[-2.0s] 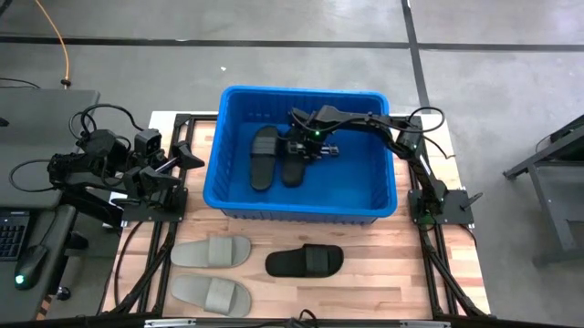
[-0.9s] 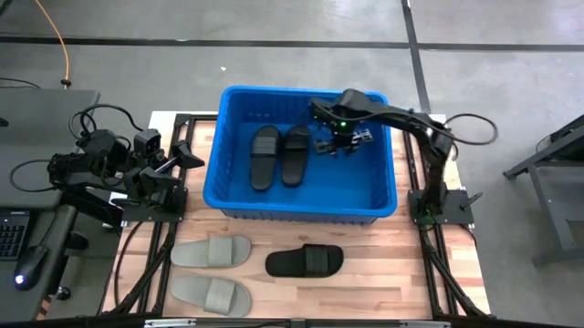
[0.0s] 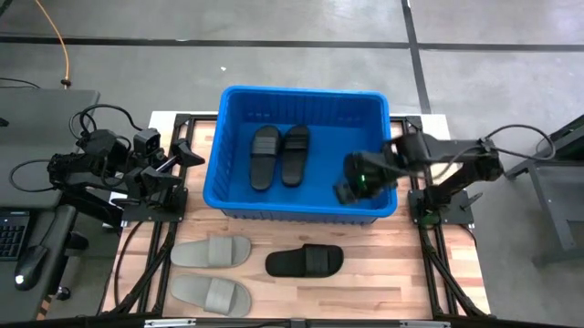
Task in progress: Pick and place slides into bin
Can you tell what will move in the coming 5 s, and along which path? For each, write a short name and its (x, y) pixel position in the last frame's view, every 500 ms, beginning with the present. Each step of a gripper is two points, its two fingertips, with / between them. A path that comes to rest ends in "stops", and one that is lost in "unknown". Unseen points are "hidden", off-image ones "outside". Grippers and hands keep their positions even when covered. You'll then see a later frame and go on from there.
robot's right gripper: (343, 201)/(352, 198) (346, 232)/(356, 230) (334, 268)/(345, 265) (319, 295)/(331, 293) (279, 300)/(288, 298) (253, 295)/(258, 292) (284, 284)/(287, 284) (317, 250)/(318, 250) (321, 267)/(326, 268) (321, 266)/(329, 268) (314, 261)/(320, 261)

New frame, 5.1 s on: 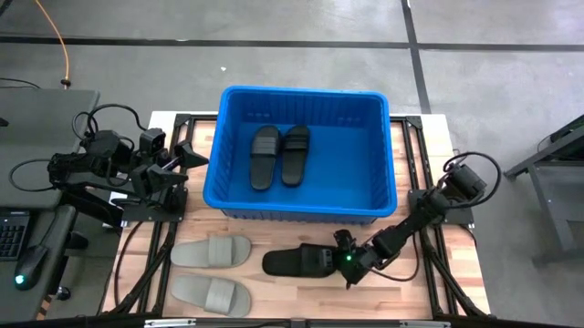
black slide sandal: (302, 261) (302, 271) (296, 274) (288, 274) (287, 232) (278, 226) (268, 219) (263, 216) (255, 203) (254, 185) (253, 167)
robot's left gripper: (208, 162)/(188, 178) (208, 160)/(189, 176) (210, 161)/(191, 177) (220, 184)/(201, 198) (231, 202)/(218, 218) (242, 209)/(231, 226) (243, 221)/(236, 230) (240, 224)/(238, 226) (230, 219)/(228, 221) (233, 198)/(232, 200) (237, 192)/(235, 194)
robot's right gripper: (315, 261)/(318, 261) (313, 270)/(313, 270) (316, 293)/(316, 293) (301, 279)/(301, 279) (300, 240)/(300, 240) (286, 228)/(286, 228) (279, 219)/(279, 219) (279, 216)/(280, 214) (303, 227)/(309, 221) (297, 236)/(304, 231) (270, 219)/(279, 211)

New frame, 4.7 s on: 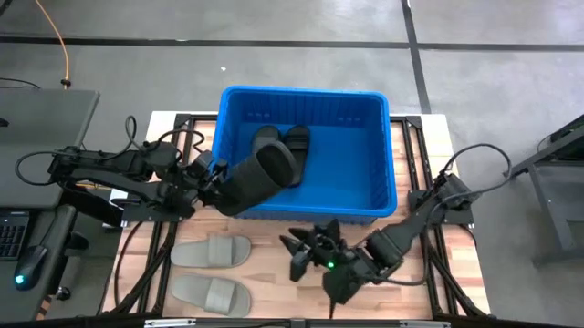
black slide sandal: (256, 179) (250, 159) (250, 159) (250, 170) (251, 181) (263, 179) (278, 175) (284, 157) (289, 139) (292, 138) (293, 148)
robot's left gripper: (238, 199)/(236, 201) (239, 187)/(237, 189) (239, 187)/(238, 189) (239, 187)/(238, 189) (239, 188)/(232, 195) (219, 179)/(207, 189) (193, 155)/(179, 165) (195, 162)/(182, 172) (196, 162)/(183, 172) (196, 159)/(183, 169) (197, 156)/(185, 166)
robot's right gripper: (281, 235)/(288, 229) (261, 215)/(270, 205) (250, 199)/(259, 188) (241, 185)/(247, 176) (245, 191)/(247, 189) (248, 228)/(249, 225) (269, 200)/(269, 198) (296, 157)/(298, 158) (297, 140)/(298, 141) (294, 156)/(296, 156) (299, 152)/(301, 152)

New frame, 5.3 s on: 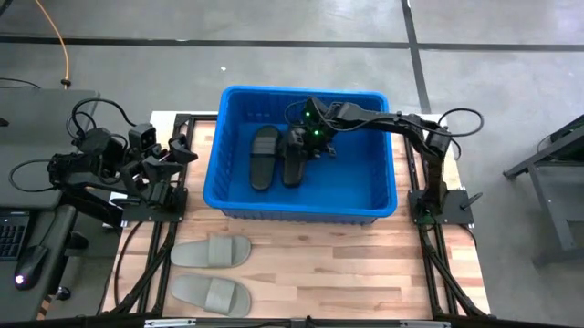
robot's left gripper: (197, 158)/(184, 168) (196, 159)/(183, 169) (197, 158)/(183, 168) (195, 157)/(181, 167) (194, 158)/(181, 168) (194, 159)/(180, 169) (194, 159)/(181, 169) (204, 169)/(192, 180) (231, 196)/(220, 208) (247, 231)/(239, 247) (223, 279)/(216, 295)
robot's right gripper: (295, 160)/(297, 160) (289, 157)/(291, 158) (288, 160)/(291, 162) (291, 160)/(302, 164) (297, 161)/(309, 164) (300, 160)/(312, 162) (307, 150)/(319, 153) (310, 163)/(321, 163) (314, 225)/(323, 215) (334, 275)/(338, 260) (336, 281)/(340, 266)

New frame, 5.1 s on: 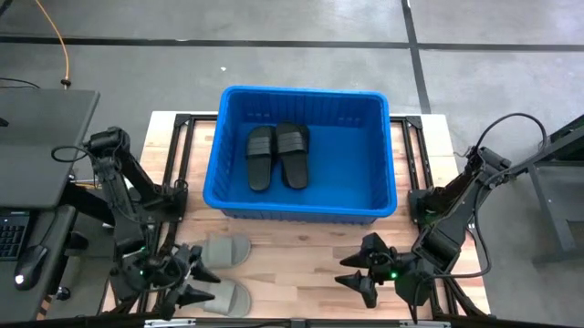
light grey slide sandal: (212, 294) (212, 294) (213, 294) (213, 294) (214, 294) (218, 295) (232, 293) (254, 266) (278, 232) (301, 199) (309, 186)
robot's left gripper: (220, 283)/(214, 299) (202, 302)/(206, 312) (211, 289)/(216, 299) (203, 288)/(208, 299) (212, 293)/(218, 303) (221, 295)/(223, 299) (236, 298)/(236, 298) (245, 286)/(245, 286) (265, 242)/(265, 242) (290, 208)/(290, 208) (298, 190)/(298, 190)
robot's right gripper: (336, 281)/(340, 266) (334, 274)/(338, 258) (332, 264)/(337, 249) (331, 264)/(336, 249) (331, 264)/(336, 248) (330, 262)/(335, 247) (330, 260)/(336, 244) (336, 249)/(343, 233) (328, 249)/(334, 233) (329, 250)/(336, 232) (315, 225)/(324, 209)

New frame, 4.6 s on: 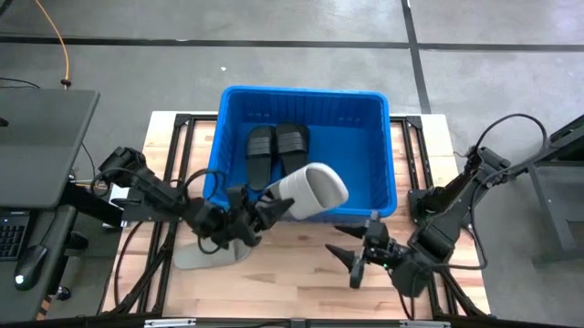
light grey slide sandal: (306, 192) (309, 184) (309, 176) (308, 175) (307, 179) (307, 184) (328, 189) (336, 181) (336, 159) (334, 143) (328, 150)
robot's left gripper: (293, 201)/(293, 201) (298, 190)/(298, 190) (298, 181)/(298, 181) (299, 186)/(299, 186) (297, 194)/(297, 194) (298, 199)/(297, 200) (291, 197)/(288, 201) (217, 171)/(208, 177) (208, 161)/(200, 167) (207, 156)/(198, 160) (206, 155)/(197, 160)
robot's right gripper: (326, 246)/(333, 228) (313, 217)/(324, 201) (294, 209)/(305, 193) (295, 197)/(307, 184) (295, 198)/(303, 188) (298, 198)/(298, 198) (342, 203)/(342, 203) (335, 197)/(335, 197) (333, 164)/(333, 164) (340, 156)/(340, 156) (333, 159)/(333, 159)

